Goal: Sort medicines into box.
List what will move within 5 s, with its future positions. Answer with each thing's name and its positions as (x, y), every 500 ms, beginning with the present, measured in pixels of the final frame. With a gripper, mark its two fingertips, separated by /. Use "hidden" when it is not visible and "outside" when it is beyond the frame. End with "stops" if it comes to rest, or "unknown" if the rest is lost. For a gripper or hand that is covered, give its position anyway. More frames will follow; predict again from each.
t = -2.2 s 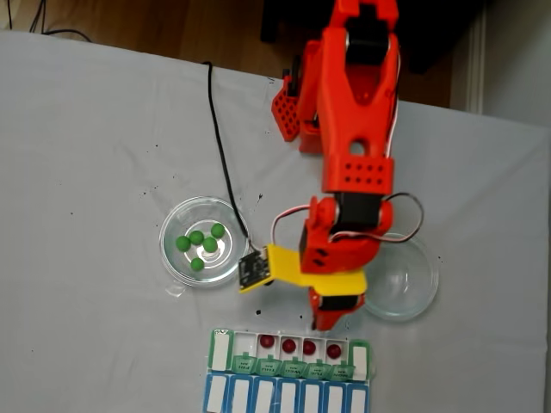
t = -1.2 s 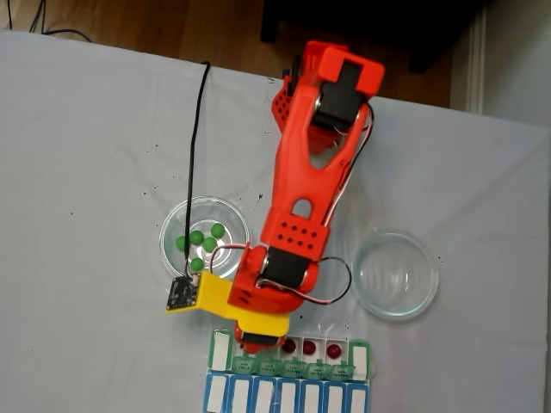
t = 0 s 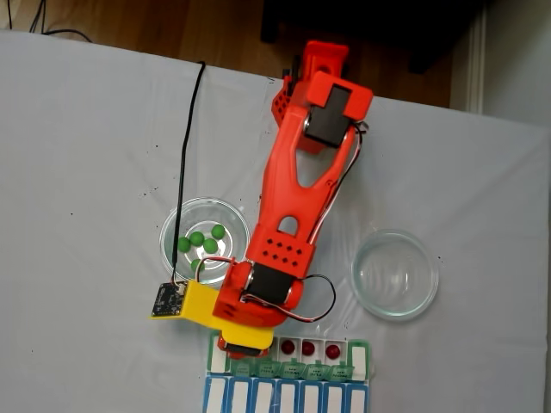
red robot gripper: (243, 336)/(242, 352) (243, 336)/(243, 354) (253, 341)/(252, 361) (265, 340)/(263, 360) (277, 314)/(277, 332) (272, 292)/(274, 309) (255, 257)/(258, 272) (231, 234)/(236, 250) (215, 235)/(220, 250) (220, 244)/(226, 259) (220, 250)/(225, 265)

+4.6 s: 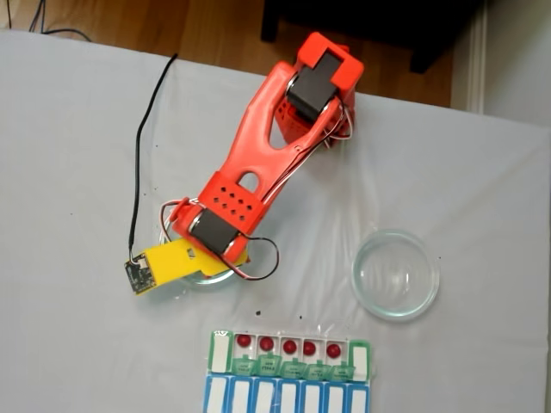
red robot gripper: (222, 246)/(228, 262) (220, 250)/(224, 266) (211, 244)/(215, 261) (209, 243)/(213, 261) (210, 241)/(214, 261) (209, 241)/(214, 263) (209, 240)/(214, 261) (209, 239)/(214, 259) (209, 239)/(214, 256) (209, 239)/(214, 253) (210, 238)/(214, 252)

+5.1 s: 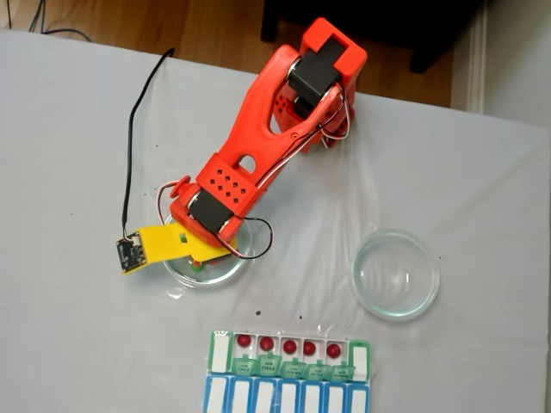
red robot gripper: (210, 238)/(214, 251) (211, 238)/(215, 251) (209, 240)/(214, 253) (210, 250)/(214, 263) (242, 275)/(245, 288) (310, 310)/(313, 323) (338, 330)/(341, 343) (335, 343)/(338, 356) (337, 348)/(340, 361) (337, 348)/(343, 379) (342, 343)/(347, 368)

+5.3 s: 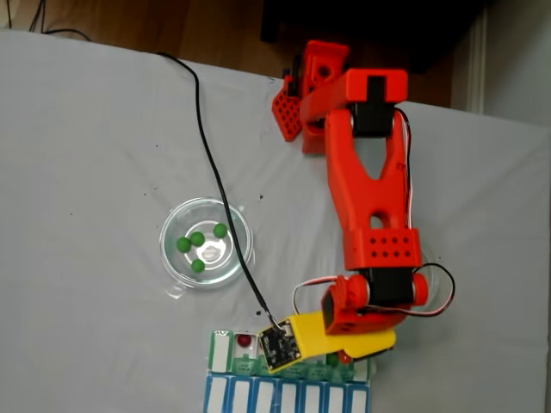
red robot gripper: (348, 335)/(352, 351) (296, 277)/(300, 293) (257, 247)/(262, 262) (229, 230)/(234, 245) (220, 225)/(225, 241) stops

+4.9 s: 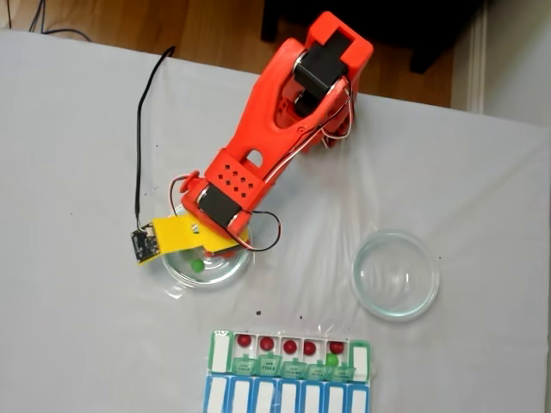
red robot gripper: (219, 225)/(223, 238) (217, 231)/(221, 245) (215, 238)/(219, 251) (240, 268)/(243, 281) (278, 297)/(281, 310) (305, 322)/(307, 335) (312, 336)/(314, 349) (314, 341)/(315, 354) (314, 342)/(315, 361) (315, 338)/(316, 356) (278, 304)/(281, 321)

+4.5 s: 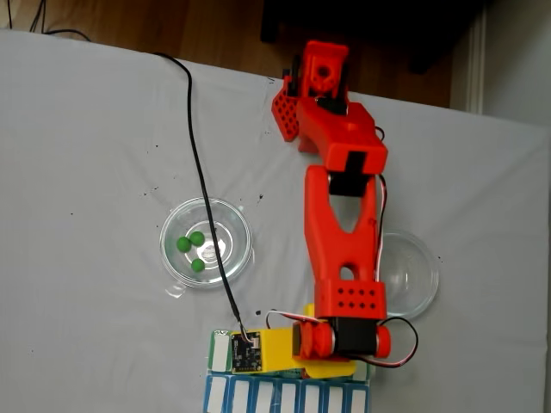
red robot gripper: (315, 338)/(316, 356) (278, 304)/(281, 321) (241, 270)/(246, 285) (204, 236)/(211, 250) (206, 236)/(214, 250) (201, 232)/(210, 247) (199, 231)/(208, 248) (196, 230)/(206, 248) (195, 230)/(205, 248) stops

